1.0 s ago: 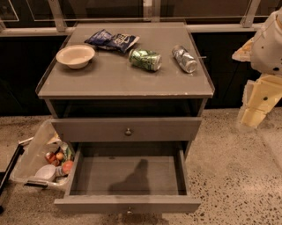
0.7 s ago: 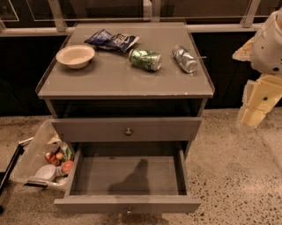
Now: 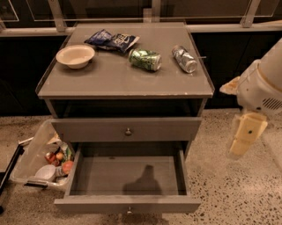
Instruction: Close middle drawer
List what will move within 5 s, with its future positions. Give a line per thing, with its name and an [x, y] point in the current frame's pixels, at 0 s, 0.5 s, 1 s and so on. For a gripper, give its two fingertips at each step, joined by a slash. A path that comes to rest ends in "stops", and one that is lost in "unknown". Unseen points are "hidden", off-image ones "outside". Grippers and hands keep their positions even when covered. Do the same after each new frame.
robot gripper: [220, 90]/[232, 157] [213, 117]/[219, 160] [208, 140]/[208, 152] [205, 144]/[205, 152] [190, 155]/[191, 162] [177, 166]/[178, 170] [176, 170]/[177, 174] [175, 177]/[175, 181] [170, 188]/[170, 192] [165, 197]/[166, 201] [163, 206]/[163, 210]

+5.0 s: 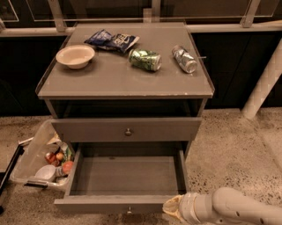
gray wooden drawer with metal knob: [128, 177] [128, 177] [128, 177] [128, 177] [128, 177] [129, 169] [129, 165] [129, 161] [130, 152] [130, 145] [130, 142]
robot gripper: [163, 206]/[163, 210] [161, 208]/[161, 212] [161, 208]/[161, 212] [161, 207]/[160, 215] [162, 205]/[157, 223] [166, 194]/[162, 223] [162, 189]/[160, 207] [158, 184]/[157, 187] [159, 175]/[159, 178] [161, 166]/[160, 169] [162, 161]/[159, 169]

